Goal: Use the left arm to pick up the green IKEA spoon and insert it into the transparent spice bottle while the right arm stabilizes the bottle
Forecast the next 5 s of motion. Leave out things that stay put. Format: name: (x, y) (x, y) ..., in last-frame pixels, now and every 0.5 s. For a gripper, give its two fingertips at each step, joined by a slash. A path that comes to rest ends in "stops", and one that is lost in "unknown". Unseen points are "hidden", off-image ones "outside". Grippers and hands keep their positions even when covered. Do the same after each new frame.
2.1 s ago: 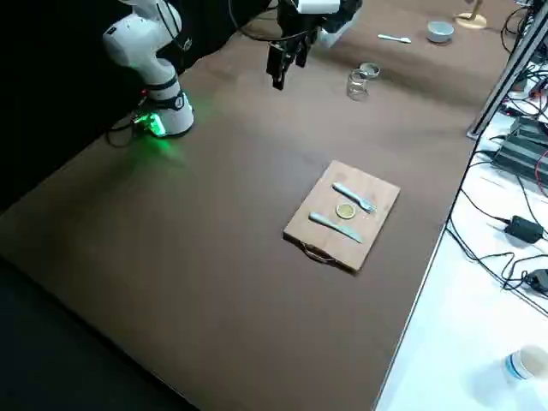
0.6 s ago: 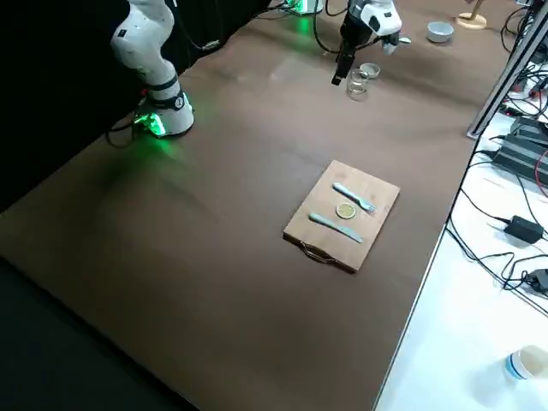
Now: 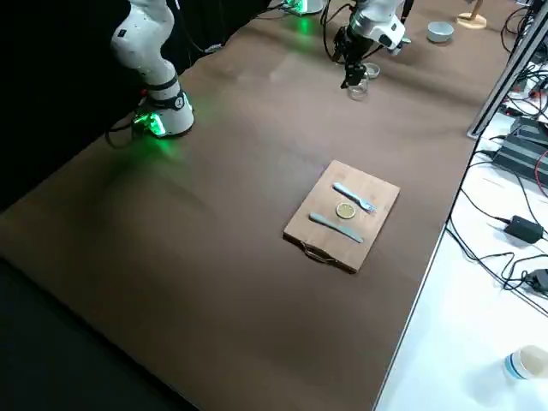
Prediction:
pale green spoon: (395, 39) (395, 39) (395, 39) (395, 39) (395, 39) (395, 39) (398, 31) (403, 22) (408, 13) (406, 8) (404, 4)
left gripper: (355, 85)/(342, 87) (365, 86)/(345, 80) (367, 88)/(343, 80) (364, 90)/(339, 82) (362, 91)/(336, 84) (360, 92)/(335, 85) (363, 91)/(338, 84) (366, 90)/(342, 84) stops
right gripper: (401, 27)/(404, 20) (392, 36)/(396, 28) (389, 41)/(393, 32) (387, 42)/(392, 34) (388, 42)/(391, 36) (389, 41)/(391, 37) (392, 33)/(394, 29) (396, 24)/(398, 20) (401, 15)/(402, 11) outside outside

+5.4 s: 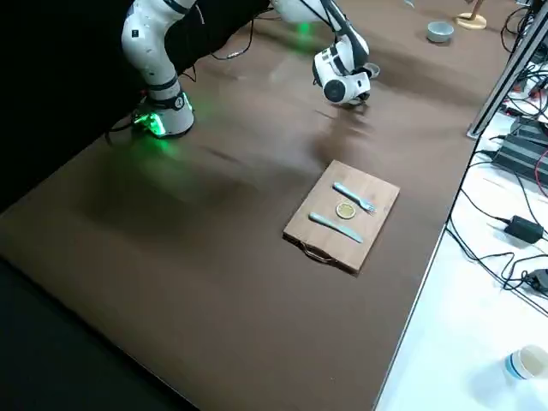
pale green spoon: (402, 0) (404, 0) (397, 0) (393, 8) (390, 18) (382, 33) hidden hidden hidden hidden hidden
right gripper: outside outside outside outside (389, 11)/(387, 9) (382, 27)/(380, 25) (375, 37)/(373, 34) (369, 42)/(367, 40) (362, 47)/(360, 45) (360, 52)/(358, 50) (359, 57)/(357, 54)

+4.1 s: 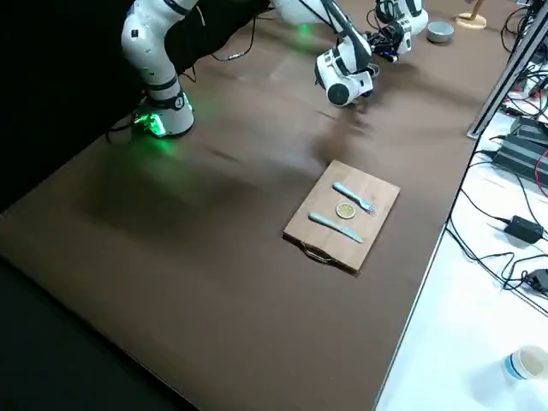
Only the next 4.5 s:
left gripper: (365, 88)/(349, 84) (365, 88)/(349, 84) (365, 88)/(349, 84) (366, 88)/(349, 83) (368, 89)/(348, 83) (373, 89)/(351, 84) (377, 90)/(353, 85) (378, 93)/(357, 88) (375, 98)/(366, 93) (373, 102)/(374, 99)
right gripper: (360, 49)/(359, 46) (359, 53)/(358, 51) (358, 58)/(357, 56) (361, 60)/(356, 54) (365, 60)/(355, 51) outside outside outside outside outside

